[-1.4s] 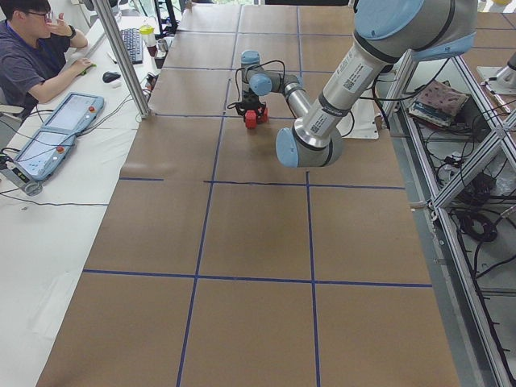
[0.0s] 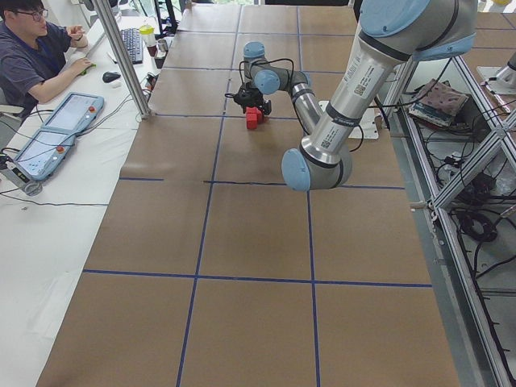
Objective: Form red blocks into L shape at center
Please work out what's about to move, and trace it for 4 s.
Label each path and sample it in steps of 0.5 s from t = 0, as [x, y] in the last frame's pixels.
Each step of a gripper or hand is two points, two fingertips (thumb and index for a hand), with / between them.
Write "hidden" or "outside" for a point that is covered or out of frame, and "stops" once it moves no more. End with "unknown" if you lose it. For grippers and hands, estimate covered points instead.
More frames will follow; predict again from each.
human hand on the left: [75, 31]/[82, 29] [73, 31]/[80, 29] [70, 31]/[77, 28] [76, 33]/[83, 31] [83, 36]/[89, 34] [90, 38]/[95, 37] [87, 35]/[92, 34] [83, 32]/[88, 30] [79, 29]/[84, 26]
robot's left gripper: [263, 120]/[246, 114] [258, 141]/[247, 129] [245, 179]/[241, 162] [222, 235]/[228, 211] [226, 289]/[237, 260] [236, 300]/[246, 270] stops

